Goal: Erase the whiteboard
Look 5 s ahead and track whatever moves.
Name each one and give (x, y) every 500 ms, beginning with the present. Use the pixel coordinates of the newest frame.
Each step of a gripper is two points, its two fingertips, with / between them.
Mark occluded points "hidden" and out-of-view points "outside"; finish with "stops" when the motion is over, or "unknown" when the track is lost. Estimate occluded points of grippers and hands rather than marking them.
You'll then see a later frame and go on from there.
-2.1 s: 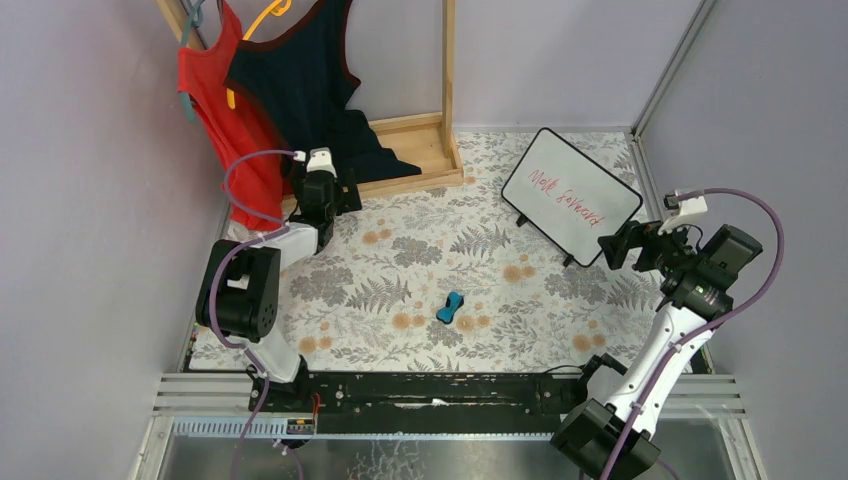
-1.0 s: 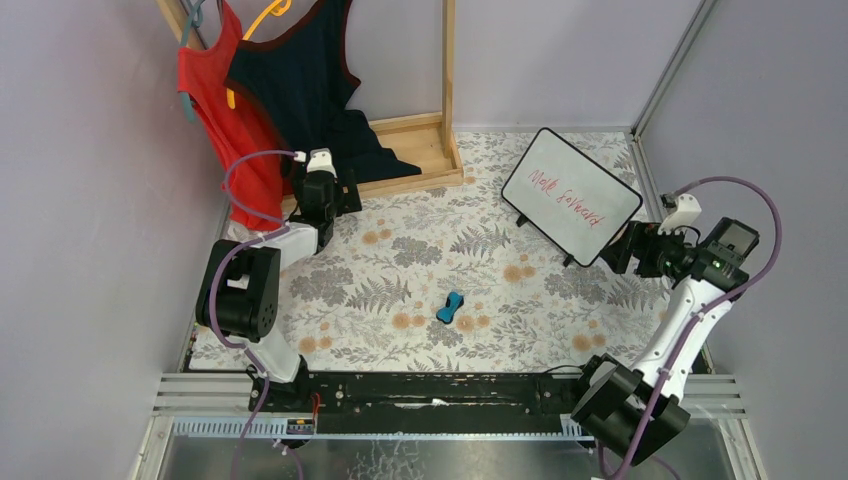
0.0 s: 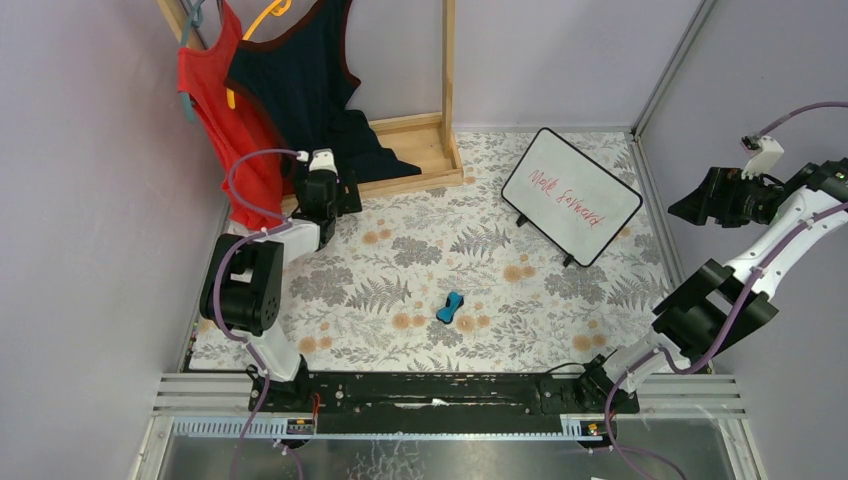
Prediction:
robot's left gripper: (319, 200)/(353, 195) (365, 186)/(398, 187) (414, 222)/(444, 231) (440, 260)/(466, 274) (452, 294)/(474, 308) (444, 301)/(463, 312) (443, 305)/(459, 314) (444, 307)/(456, 314) (456, 303)/(457, 303) (463, 259)/(464, 259) (476, 240)/(476, 240)
robot's right gripper: (669, 208)/(697, 208) (663, 207)/(688, 209) (658, 210)/(683, 213) (645, 222)/(669, 225) (643, 223)/(667, 226) (640, 226)/(663, 229) (639, 228)/(662, 231) (638, 229)/(660, 233) (639, 228)/(661, 232) (653, 217)/(674, 221) (646, 213)/(664, 214)

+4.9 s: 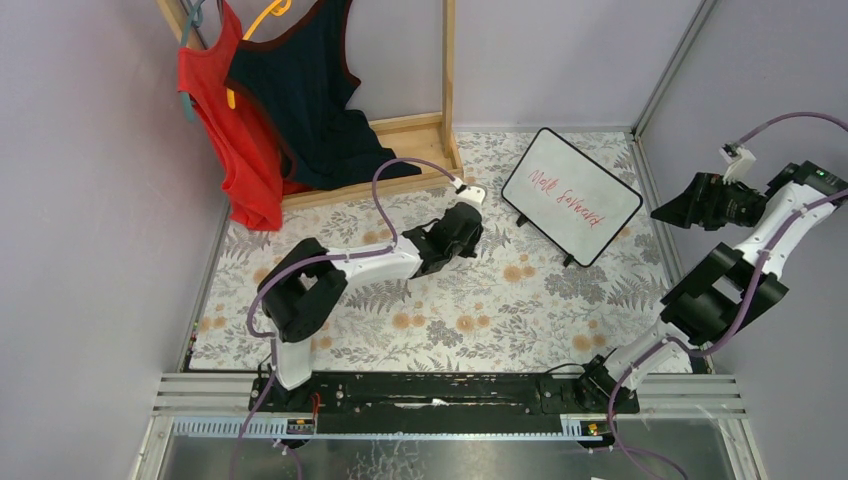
blue bone-shaped eraser: hidden hidden hidden hidden hidden hidden (505, 212) (521, 187) (530, 182) (532, 178) (524, 172)
robot's left gripper: (473, 240)/(474, 240) (482, 238)/(482, 239) (487, 234)/(488, 234) (488, 237)/(489, 237) (490, 236)/(491, 236) (490, 237)/(491, 237) (500, 226)/(501, 226) (522, 180)/(522, 180) (531, 182)/(531, 183) (537, 173)/(537, 174) (523, 167)/(523, 167)
robot's right gripper: (652, 213)/(671, 214) (634, 213)/(652, 212) (626, 210)/(641, 210) (619, 205)/(631, 205) (616, 201)/(625, 201) (618, 199)/(618, 199) stops

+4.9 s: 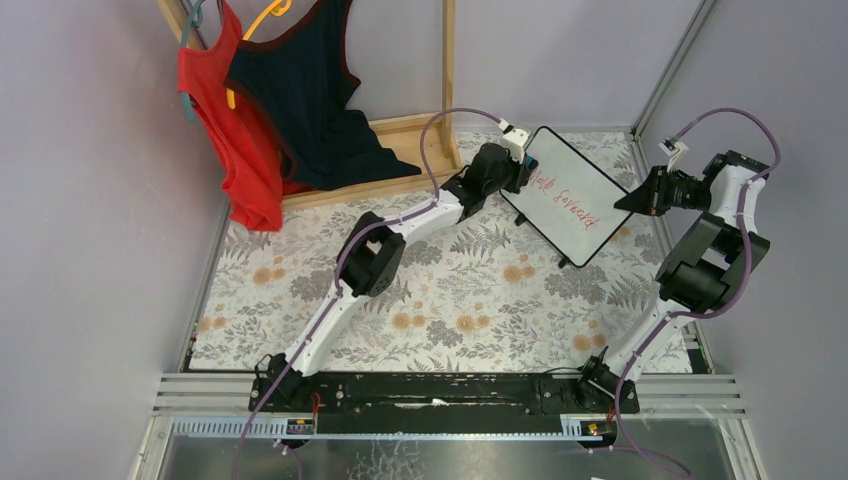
blue bone-shaped eraser: (525, 171) (524, 173) (531, 178) (558, 192) (541, 178) (516, 159) (535, 180) (544, 195) (537, 197) (519, 180) (531, 187)
robot's left gripper: (525, 168)/(526, 168) (523, 171)/(523, 171) (532, 175)/(532, 175) (561, 190)/(561, 191) (550, 181)/(551, 181) (517, 156)/(518, 156) (536, 176)/(537, 177) (570, 211)/(570, 211) (530, 191)/(530, 191) (521, 177)/(522, 178) (538, 189)/(538, 189)

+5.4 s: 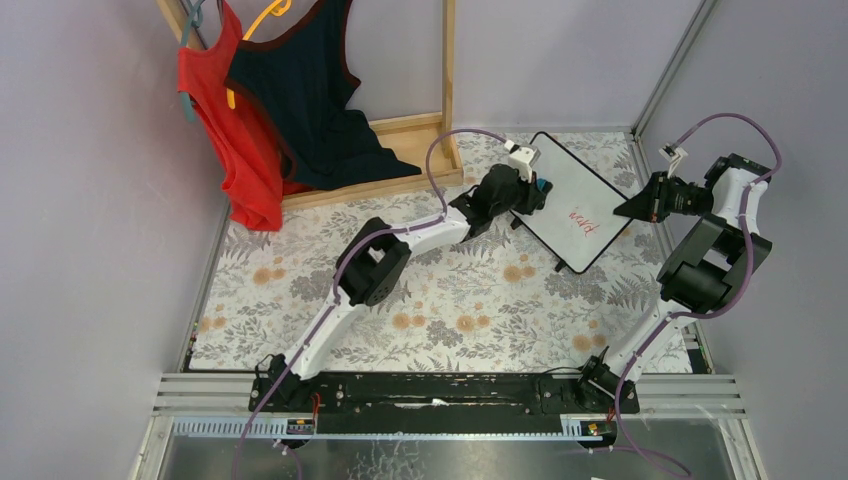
blue bone-shaped eraser: (539, 192) (529, 188) (539, 189) (573, 216) (593, 243) (588, 237) hidden hidden hidden hidden hidden
robot's left gripper: (540, 192)/(541, 192) (505, 174)/(506, 174) (540, 190)/(541, 190) (579, 215)/(580, 215) (595, 245)/(596, 245) (583, 229)/(584, 229) (555, 201)/(556, 201) (535, 191)/(536, 191) (553, 209)/(554, 209) (580, 236)/(580, 237) (595, 258)/(596, 259)

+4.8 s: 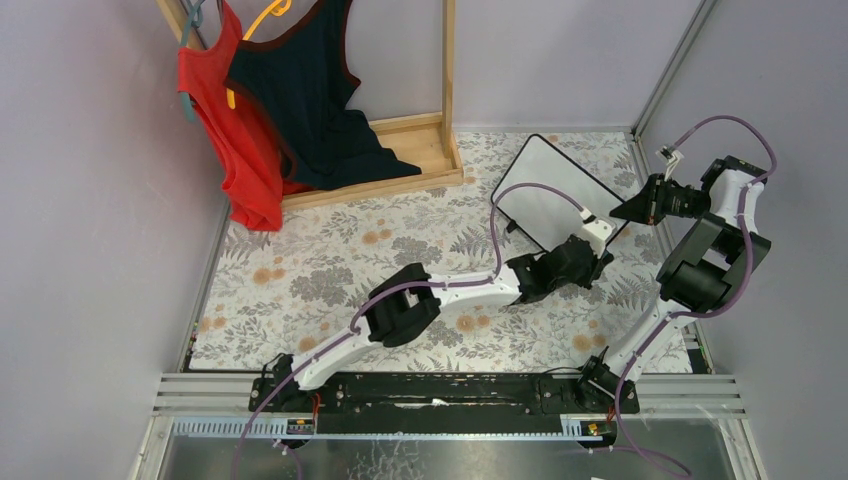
robot's left gripper: (596, 260)/(597, 260) (588, 247)/(589, 247) (571, 218)/(571, 219) (535, 189)/(535, 189) (557, 213)/(558, 213) (576, 241)/(577, 241) (556, 223)/(557, 223) (552, 221)/(553, 221) (568, 235)/(569, 235) (578, 249)/(578, 249) (570, 239)/(571, 240)

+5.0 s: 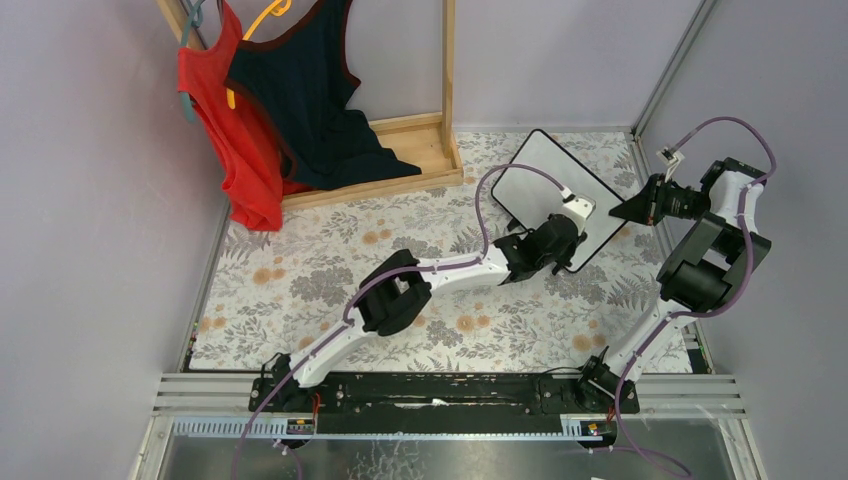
blue bone-shaped eraser: hidden hidden hidden hidden hidden (429, 245) (427, 270) (429, 278) stops
robot's left gripper: (570, 239)/(571, 239) (536, 211)/(537, 211) (514, 203)/(515, 203) (490, 215)/(491, 216) (442, 204)/(443, 204) (432, 243)/(433, 243) (428, 274)/(429, 274) (427, 282)/(439, 288) (421, 274)/(443, 283) (398, 227)/(435, 234) (387, 212)/(425, 217)

